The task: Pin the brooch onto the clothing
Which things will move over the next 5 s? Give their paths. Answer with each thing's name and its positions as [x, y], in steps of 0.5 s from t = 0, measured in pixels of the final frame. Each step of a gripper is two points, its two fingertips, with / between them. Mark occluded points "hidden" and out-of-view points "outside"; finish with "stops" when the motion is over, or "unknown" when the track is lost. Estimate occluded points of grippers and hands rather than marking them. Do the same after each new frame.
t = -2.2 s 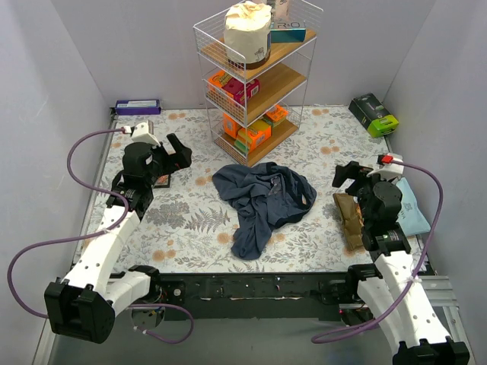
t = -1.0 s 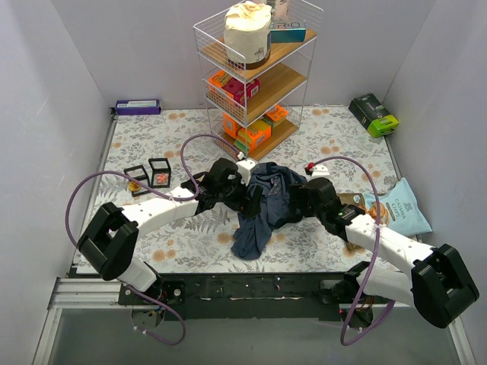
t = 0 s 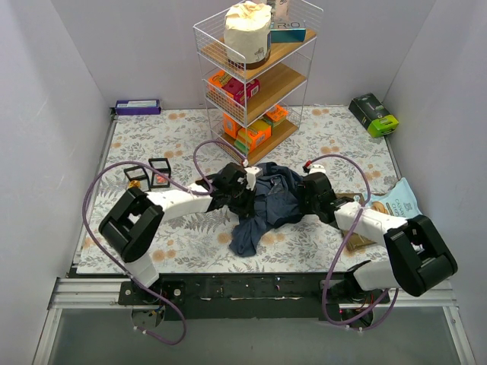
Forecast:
navy printed tank top: [263, 202] [257, 192] [255, 198] [255, 198] [255, 198] [249, 200] [242, 202] stops
robot's left gripper: [254, 214]/[254, 214] [209, 166]/[210, 166] [203, 170]/[228, 179] [230, 180]/[251, 191] [245, 194]/[256, 201] [238, 216]/[238, 216] [218, 203]/[239, 210] [232, 192]/[252, 203] [289, 199]/[301, 213] [288, 201]/[297, 214] [287, 202]/[296, 214]
robot's right gripper: [301, 204]/[301, 204] [325, 166]/[325, 166] [311, 183]/[333, 182] [312, 195]/[335, 196] [314, 186]/[335, 187] [311, 185]/[312, 185] [256, 192]/[257, 192] [277, 170]/[297, 168] [319, 180]/[341, 183] [323, 187]/[345, 190] [321, 190]/[343, 192]

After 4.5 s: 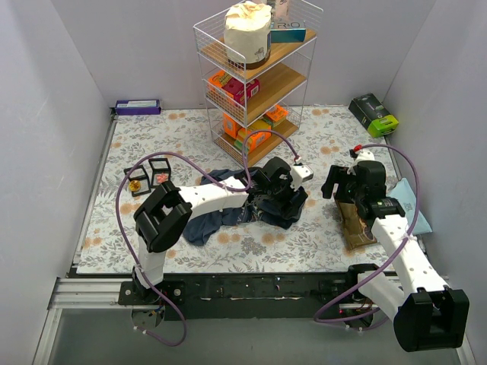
navy printed tank top: [243, 202] [243, 202] [244, 203] [244, 203] [245, 202] [241, 199] [232, 201] stops
robot's left gripper: [287, 200]/[297, 214] [287, 202]/[296, 214] [295, 207]/[300, 215] [294, 212]/[299, 217] [297, 214]/[297, 214] [294, 165]/[294, 165] [261, 183]/[261, 183] [261, 182]/[261, 182] [262, 186]/[262, 186] [263, 186]/[263, 186] [261, 184]/[266, 188]
robot's right gripper: [323, 187]/[345, 190] [321, 190]/[343, 192] [320, 194]/[341, 197] [320, 194]/[341, 197] [320, 195]/[341, 198] [318, 194]/[338, 196] [285, 199]/[301, 194] [262, 206]/[276, 200] [259, 202]/[269, 199] [263, 206]/[273, 203] [268, 205]/[269, 204]

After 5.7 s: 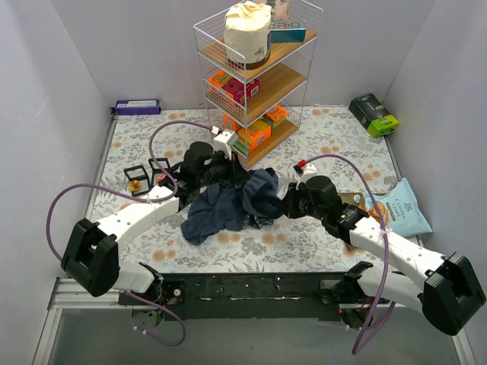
navy printed tank top: [232, 202] [236, 203] [233, 205] [233, 205] [233, 204] [234, 202] [257, 144] [276, 179] [282, 214] [283, 226] [283, 226]
robot's left gripper: [251, 175]/[251, 175] [230, 173]/[230, 173] [216, 183]/[216, 183] [215, 186]/[215, 186] [215, 186]/[215, 186] [216, 185]/[216, 185] [199, 81]/[200, 81] [200, 88]/[200, 88] [226, 178]/[226, 178] [228, 195]/[228, 195] [227, 194]/[227, 194]
robot's right gripper: [278, 205]/[279, 205] [298, 203]/[299, 203] [285, 204]/[305, 202] [262, 209]/[276, 202] [259, 211]/[270, 206] [267, 207]/[267, 207] [312, 109]/[312, 109] [326, 124]/[326, 124] [286, 218]/[299, 216] [260, 197]/[273, 194] [252, 197]/[260, 195]

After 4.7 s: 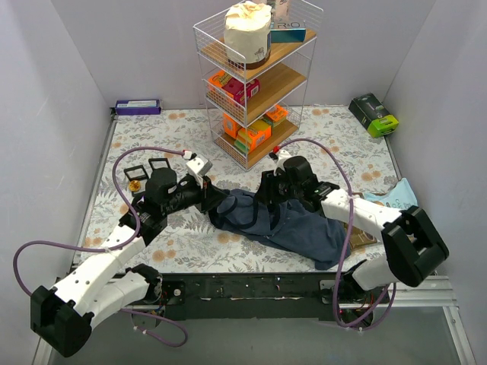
navy printed tank top: [283, 226] [283, 226] [283, 226] [283, 226] [282, 225] [282, 225] [282, 225] [279, 218] [277, 196] [276, 173] [278, 169]
robot's left gripper: [227, 194]/[227, 194] [227, 194]/[227, 194] [227, 194]/[227, 194] [222, 190]/[222, 190] [219, 188]/[219, 188] [219, 188]/[219, 188] [219, 188]/[219, 188] [213, 184]/[213, 184] [215, 106]/[215, 107] [190, 77]/[190, 77] [210, 66]/[210, 66]
robot's right gripper: [254, 196]/[264, 194] [252, 195]/[258, 194] [254, 196]/[255, 196] [258, 193]/[258, 193] [261, 190]/[264, 189] [252, 201]/[259, 199] [257, 205]/[261, 204] [271, 193]/[271, 193] [311, 104]/[311, 104] [372, 81]/[372, 81] [406, 69]/[406, 69]

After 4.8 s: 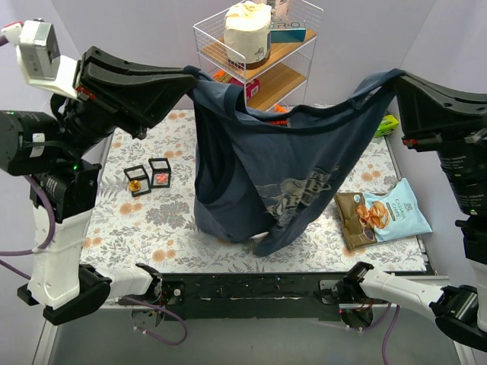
navy printed tank top: [275, 158] [284, 188] [267, 222] [266, 222] [266, 222] [266, 222] [266, 222] [266, 222] [267, 219] [268, 214] [268, 208]
robot's left gripper: [196, 72]/[196, 72] [221, 70]/[221, 70] [200, 142]/[214, 134] [210, 190]/[224, 187] [207, 198]/[218, 197] [209, 201]/[215, 200] [210, 201]/[214, 201] [213, 198]/[213, 198] [213, 174]/[213, 174] [227, 141]/[227, 141] [208, 131]/[208, 131]
robot's right gripper: [399, 73]/[399, 73] [330, 69]/[330, 69] [276, 147]/[301, 140] [263, 220]/[276, 212] [258, 263]/[268, 255] [267, 265]/[275, 259] [271, 264]/[277, 260] [275, 262]/[275, 262] [269, 254]/[269, 254] [285, 224]/[285, 224] [265, 219]/[265, 219]

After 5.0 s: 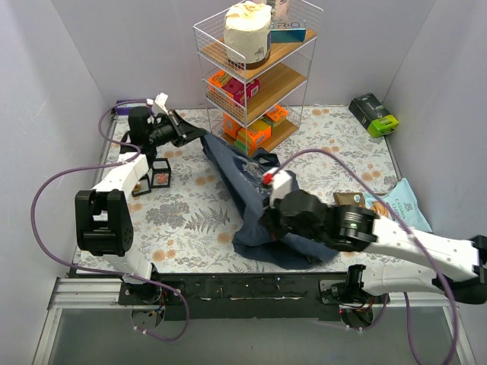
navy printed tank top: [268, 208] [243, 218] [243, 218] [243, 218] [244, 218] [245, 211] stops
white wire shelf rack with groceries: [257, 85] [257, 85] [257, 85] [257, 85] [257, 85] [257, 85] [257, 85] [258, 84] [272, 80] [306, 75] [311, 78]
robot's left gripper: [205, 132]/[205, 132] [175, 151]/[191, 143] [174, 185]/[192, 175] [178, 202]/[197, 193] [192, 192]/[194, 192] [193, 177]/[195, 177] [176, 164]/[196, 159] [174, 165]/[194, 160] [173, 162]/[193, 158] [174, 162]/[195, 159] [177, 163]/[197, 160]
robot's right gripper: [259, 221]/[259, 221] [184, 273]/[197, 252] [256, 208]/[276, 199] [285, 197]/[305, 194] [287, 193]/[295, 192] [288, 181]/[291, 180] [239, 170]/[253, 160] [204, 142]/[217, 133] [233, 142]/[248, 136] [290, 130]/[306, 129] [310, 140]/[329, 140]

